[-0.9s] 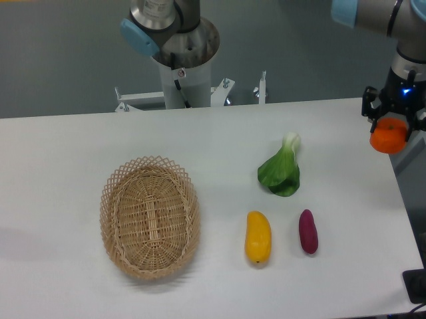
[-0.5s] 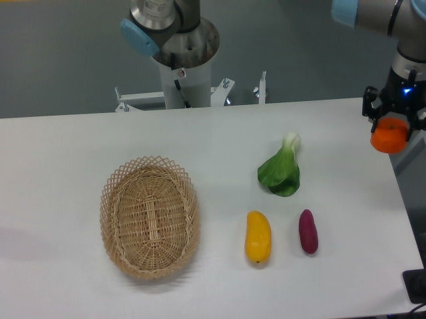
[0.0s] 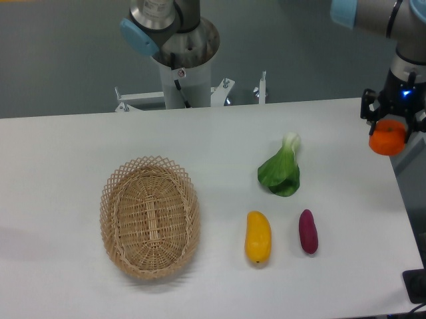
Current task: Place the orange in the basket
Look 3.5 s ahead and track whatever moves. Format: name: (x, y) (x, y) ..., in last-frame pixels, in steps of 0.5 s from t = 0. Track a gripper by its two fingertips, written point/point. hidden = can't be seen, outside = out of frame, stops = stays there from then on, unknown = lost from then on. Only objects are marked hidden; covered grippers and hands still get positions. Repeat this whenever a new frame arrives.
orange: (387, 138) (318, 166) (248, 194) (193, 216) (160, 229) stops
gripper: (407, 138)/(375, 131) (368, 172)/(336, 170) (266, 204)/(237, 205) (200, 212)/(172, 213) (173, 225)/(144, 226) (172, 228)/(142, 228) (175, 229)/(137, 230) (177, 231)/(137, 231)

